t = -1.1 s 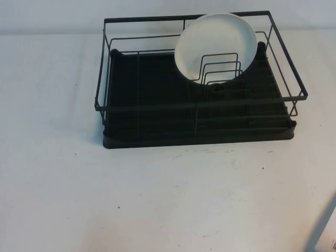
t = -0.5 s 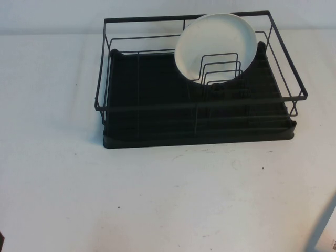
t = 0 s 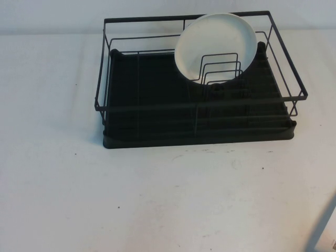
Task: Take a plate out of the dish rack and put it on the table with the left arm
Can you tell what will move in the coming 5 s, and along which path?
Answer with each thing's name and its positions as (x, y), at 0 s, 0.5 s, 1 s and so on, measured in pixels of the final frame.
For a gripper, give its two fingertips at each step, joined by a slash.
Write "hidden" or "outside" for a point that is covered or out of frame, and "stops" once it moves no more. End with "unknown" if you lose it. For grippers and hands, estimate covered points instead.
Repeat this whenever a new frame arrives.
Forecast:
white round plate: (216, 49) (216, 49) (216, 49) (216, 49) (216, 49) (216, 49) (216, 49) (216, 49) (218, 44) (213, 28) (196, 5)
robot's left gripper: outside (3, 212)/(3, 212) (30, 121)/(30, 121) (91, 28)/(91, 28) (156, 12)/(168, 26) (175, 18)/(188, 32) (181, 24)/(194, 37) (184, 28)/(197, 38) (188, 37)/(190, 39) outside outside

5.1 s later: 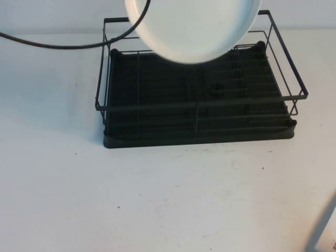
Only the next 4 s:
white round plate: (193, 1) (173, 115) (162, 194) (163, 197) stops
robot's left gripper: outside (126, 135)/(127, 136) (122, 180)/(128, 181) (117, 177)/(126, 178) (60, 137)/(60, 137) (37, 187)/(37, 188) (26, 192)/(27, 192) (15, 192)/(15, 192) outside

